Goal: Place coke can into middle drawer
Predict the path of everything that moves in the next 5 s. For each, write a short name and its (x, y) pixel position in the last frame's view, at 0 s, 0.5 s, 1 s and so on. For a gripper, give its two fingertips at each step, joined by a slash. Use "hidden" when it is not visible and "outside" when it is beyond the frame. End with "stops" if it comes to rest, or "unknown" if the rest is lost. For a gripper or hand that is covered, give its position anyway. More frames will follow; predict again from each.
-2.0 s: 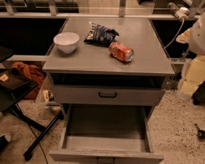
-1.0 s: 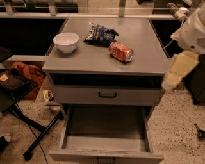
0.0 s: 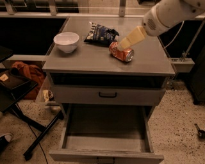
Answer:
red coke can: (121, 52) (121, 52) (121, 52) (121, 52) (121, 52) (119, 50) (117, 49) (119, 49) (129, 49) (139, 55) (145, 68)
robot gripper: (119, 49)/(121, 44) (115, 47)/(118, 41) (113, 48)/(116, 40) (107, 50)/(110, 44) (101, 53)/(104, 48) (104, 54)/(111, 45) (105, 54)/(115, 44) (111, 54)/(121, 46) (121, 56)/(132, 47) (132, 63)/(141, 53) (140, 78)/(148, 66)

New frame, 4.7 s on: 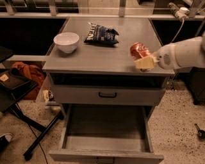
red coke can: (142, 57) (147, 74) (152, 91) (145, 109) (143, 108) (133, 121) (121, 127) (110, 129) (103, 128) (103, 131) (103, 134)
robot gripper: (136, 66)/(144, 55) (142, 84)/(150, 72) (147, 102)/(156, 89) (142, 118)/(151, 106) (140, 117)/(149, 105) (129, 128)/(137, 119) (116, 132)/(123, 125) (104, 132)/(110, 127) (97, 131)/(103, 127) (97, 133)/(103, 129) (95, 134)/(99, 129)

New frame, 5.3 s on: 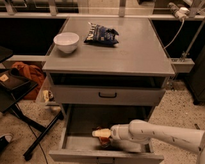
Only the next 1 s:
robot gripper: (93, 134)/(94, 129) (94, 134)/(95, 129) (97, 133)/(99, 128)

